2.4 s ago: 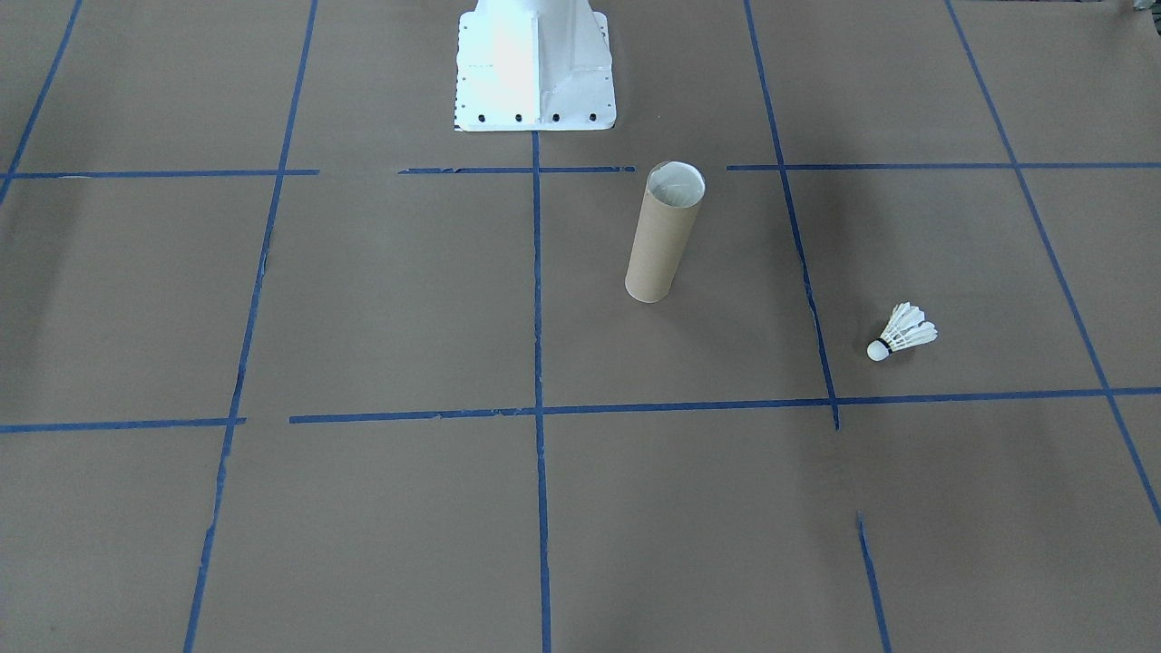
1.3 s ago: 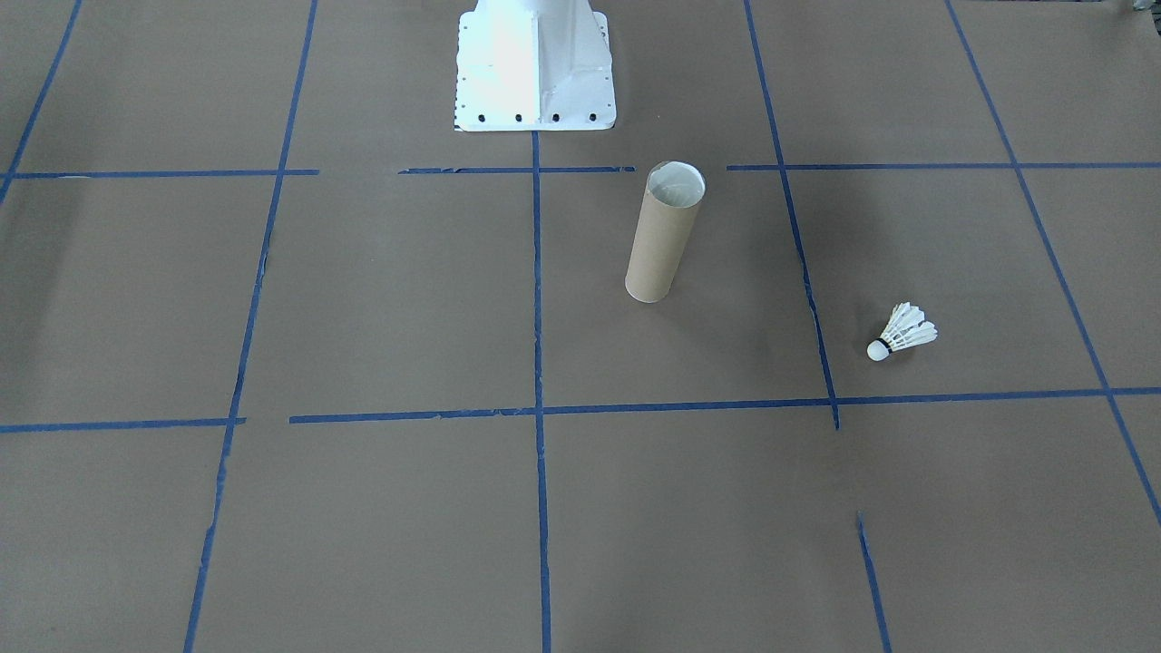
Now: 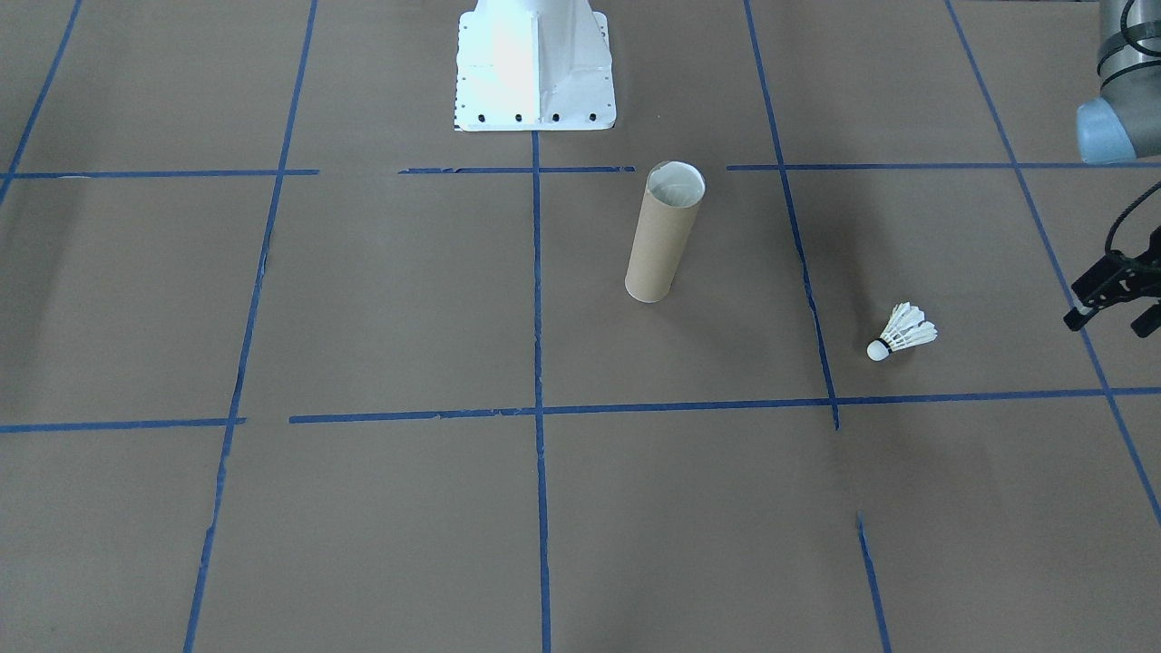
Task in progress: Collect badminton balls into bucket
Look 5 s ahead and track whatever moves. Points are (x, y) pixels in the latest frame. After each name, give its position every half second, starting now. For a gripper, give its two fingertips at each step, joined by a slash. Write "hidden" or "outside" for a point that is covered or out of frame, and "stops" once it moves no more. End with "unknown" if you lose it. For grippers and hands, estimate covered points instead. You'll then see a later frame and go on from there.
white feather shuttlecock: (903, 332) (903, 332) (903, 332) (903, 332) (901, 329) (887, 315) (883, 289) (888, 260) (860, 225) (808, 187) (755, 149)
black robot gripper: (1070, 325)/(1137, 332) (1004, 322)/(1054, 328) (945, 319)/(978, 325) (905, 318)/(922, 326) (900, 320)/(907, 325) (887, 307)/(893, 311) (881, 283)/(887, 286) (883, 254)/(890, 257) (851, 219)/(859, 223) (795, 181)/(803, 184) (738, 143)/(747, 145)

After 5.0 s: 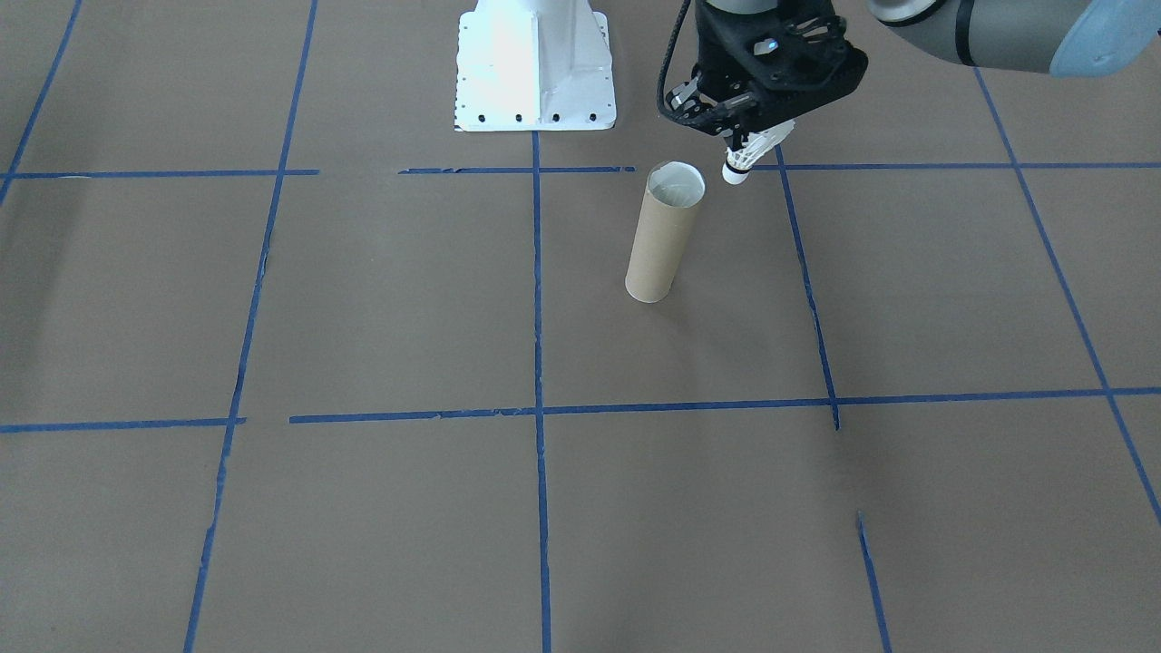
white feather shuttlecock: (755, 149) (726, 161) (698, 173) (681, 182) (677, 187) stops
black robot gripper: (738, 143)/(747, 145) (711, 157)/(721, 159) (683, 170)/(694, 172) (667, 181)/(678, 182) (665, 188)/(678, 189) (689, 199)/(710, 194) (731, 210)/(762, 196) outside outside outside outside

